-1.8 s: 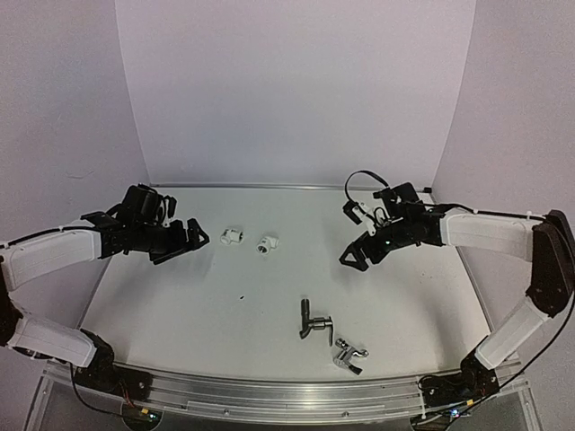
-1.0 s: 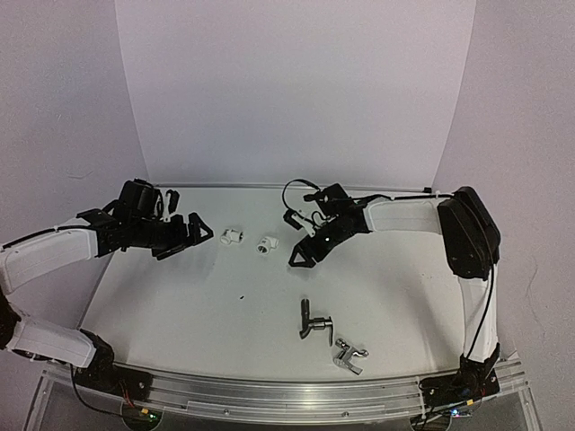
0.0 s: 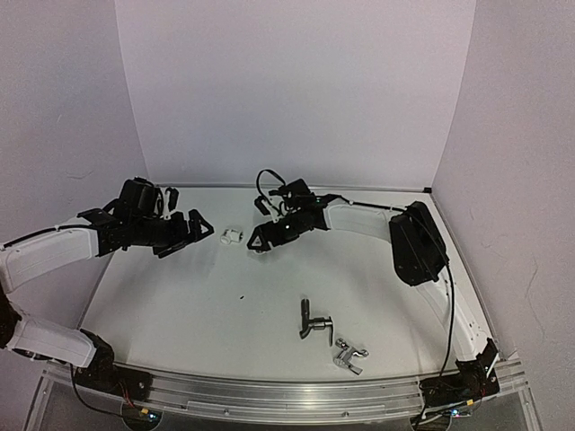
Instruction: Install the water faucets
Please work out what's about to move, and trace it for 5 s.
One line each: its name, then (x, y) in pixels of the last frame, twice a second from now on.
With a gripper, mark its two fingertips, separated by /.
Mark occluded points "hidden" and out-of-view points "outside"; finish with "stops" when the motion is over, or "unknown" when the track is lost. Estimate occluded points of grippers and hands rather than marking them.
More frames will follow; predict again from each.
white plastic elbow fitting: (264, 244) (253, 250) (241, 256) (231, 261) (231, 261) (234, 260) hidden (245, 263) stops
dark metal faucet with lever handle: (314, 321) (314, 321) (314, 321) (314, 321) (314, 321) (314, 321) (314, 321) (314, 321) (314, 321) (305, 319) (294, 315)
robot's left gripper: (184, 243)/(212, 230) (183, 241)/(210, 228) (182, 249)/(210, 237) (207, 245)/(235, 239) (232, 266)/(261, 267) (215, 245)/(244, 244) (228, 264)/(257, 264) (236, 269)/(267, 270) (224, 258)/(256, 255) (226, 253)/(255, 246) (243, 262)/(261, 254)
robot's right gripper: (250, 247)/(269, 241) (233, 269)/(247, 254) (249, 296)/(262, 274) (305, 285)/(321, 266) (333, 303)/(348, 281) (335, 305)/(350, 282) (337, 318)/(349, 292) (335, 321)/(346, 297) (324, 335)/(328, 312) (323, 324)/(323, 319) (303, 296)/(303, 296)

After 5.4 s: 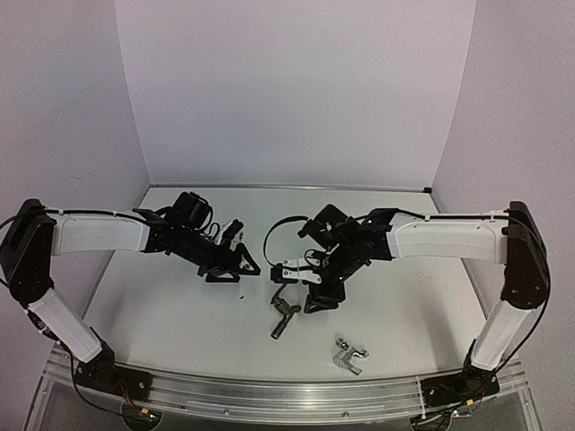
dark metal faucet with lever handle: (284, 312) (276, 313) (269, 314) (269, 302) (269, 291) (272, 283) (279, 286) (281, 284) (283, 278) (284, 268) (284, 262)
robot's left gripper: (239, 279)/(259, 272) (243, 299)/(264, 300) (264, 320)/(281, 328) (264, 322)/(270, 325) (249, 305)/(254, 308) (261, 297)/(264, 304) (268, 297)/(270, 305) (265, 303)/(267, 311) (268, 290)/(270, 298) (269, 286)/(272, 294) (269, 279)/(272, 287)
robot's right gripper: (306, 310)/(305, 284) (312, 300)/(316, 274) (328, 273)/(337, 258) (327, 274)/(336, 263) (321, 278)/(328, 274) (310, 289)/(311, 288) (301, 290)/(301, 289) (298, 273)/(300, 272) (289, 277)/(290, 276) (285, 278)/(286, 277) (283, 277)/(284, 276)

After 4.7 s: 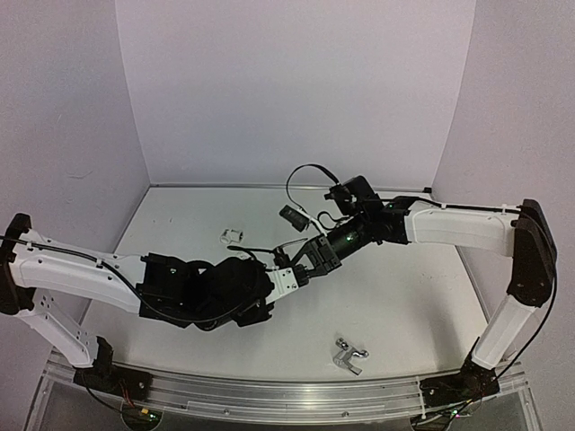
white plastic elbow fitting: hidden hidden hidden (244, 261) (245, 262) (247, 267) (243, 276) (240, 281) (237, 281) (234, 283) (233, 289)
dark metal faucet with lever handle: (283, 264) (284, 260) (298, 248) (338, 219) (343, 220) stops
robot's left gripper: (268, 281)/(271, 289) (269, 278)/(272, 286) (242, 246)/(267, 279) (220, 233)/(252, 240) (236, 244)/(263, 246) (237, 261)/(249, 262) (220, 277)/(243, 276) (220, 264)/(248, 267) (238, 244)/(260, 252) (226, 270)/(239, 276) (193, 276)/(224, 284)
robot's right gripper: (284, 278)/(285, 277) (284, 275)/(285, 274) (300, 254)/(301, 254) (337, 224)/(340, 224) (341, 228)/(344, 227) stops

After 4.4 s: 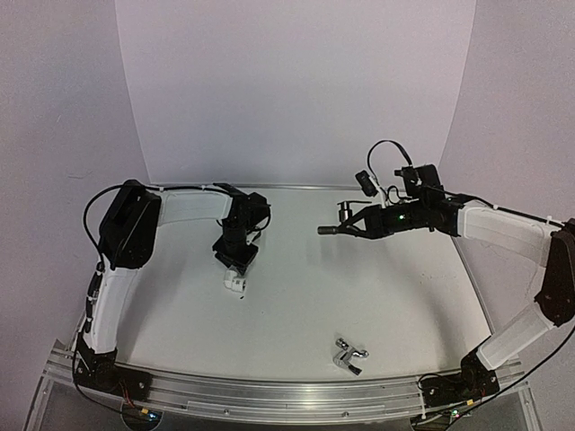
white plastic elbow fitting: (234, 282) (234, 288) (233, 294) (232, 299) (232, 299) (232, 299) hidden hidden hidden (261, 290) (264, 296)
dark metal faucet with lever handle: (344, 222) (343, 224) (342, 226) (341, 229) (340, 232) (340, 232) (340, 233) (340, 233) (342, 234) (343, 236) (337, 247)
robot's left gripper: (229, 267)/(242, 274) (195, 279)/(224, 289) (215, 285)/(246, 288) (222, 294)/(247, 297) (215, 300)/(245, 302) (224, 305)/(252, 296) (219, 310)/(250, 300) (221, 304)/(246, 299) (229, 298)/(247, 298) (243, 297)/(259, 301) (267, 307)/(272, 312)
robot's right gripper: (342, 228)/(345, 228) (342, 229)/(345, 228) (342, 229)/(345, 229) (339, 237)/(341, 237) (339, 239)/(341, 239) (339, 239)/(341, 239) (339, 239)/(341, 239) (339, 239)/(341, 239) (339, 239)/(341, 239) (341, 241)/(342, 240) (332, 267)/(329, 262)

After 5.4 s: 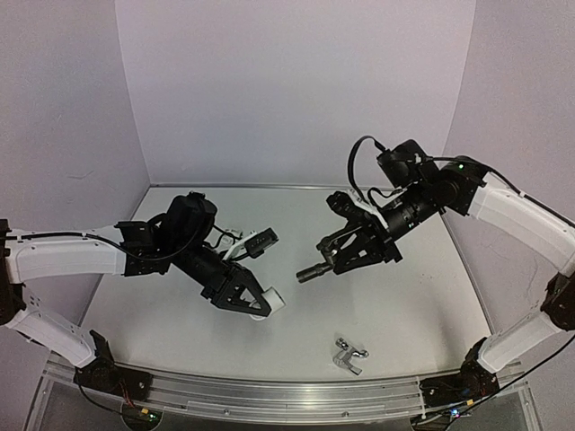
white plastic elbow fitting: (267, 304) (266, 309) (266, 315) (265, 321) (267, 324) (268, 326) (268, 325) (268, 313) (266, 302) (262, 290) (260, 286)
dark metal faucet with lever handle: (329, 259) (323, 268) (318, 277) (313, 286) (312, 289) (310, 288) (307, 285) (306, 272) (304, 262) (301, 254) (297, 251)
robot's left gripper: (272, 308)/(269, 312) (273, 305)/(262, 306) (276, 314)/(265, 313) (275, 327)/(262, 324) (277, 333)/(263, 329) (278, 332)/(266, 329) (276, 328)/(269, 332) (276, 312)/(270, 321) (272, 304)/(270, 317) (266, 285)/(267, 302) (263, 280)/(265, 299)
robot's right gripper: (333, 266)/(330, 259) (336, 262)/(330, 253) (329, 281)/(322, 273) (321, 294)/(314, 286) (320, 300)/(313, 291) (320, 300)/(313, 291) (313, 296)/(307, 289) (313, 283)/(308, 277) (310, 279)/(306, 274) (306, 265)/(303, 261) (302, 263)/(300, 259)

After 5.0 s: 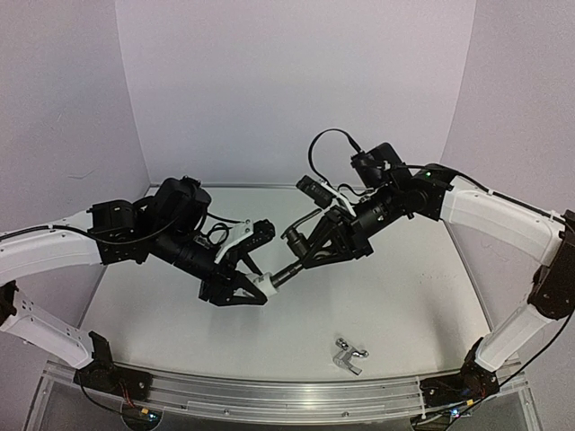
white plastic elbow fitting: (260, 286) (257, 283) (255, 280) (258, 261) (253, 266) (251, 307) (250, 311) stops
dark metal faucet with lever handle: (297, 251) (292, 247) (286, 242) (289, 223) (324, 199) (332, 195) (332, 195) (321, 188) (303, 191) (297, 204) (292, 237)
robot's left gripper: (263, 280)/(265, 299) (259, 278)/(262, 301) (254, 264)/(259, 288) (254, 248)/(261, 273) (241, 252)/(253, 269) (245, 301)/(256, 315) (248, 302)/(264, 319) (255, 219)/(274, 237) (281, 223)/(291, 233) (290, 227)/(292, 229) (276, 257)/(277, 260)
robot's right gripper: (302, 263)/(300, 259) (297, 266)/(296, 264) (289, 253)/(289, 253) (287, 234)/(288, 234) (327, 202)/(328, 203) (332, 202)/(333, 203) (332, 203)/(333, 204) (327, 192)/(328, 193) (305, 199)/(304, 200) (302, 205)/(299, 207) (308, 212)/(300, 217)

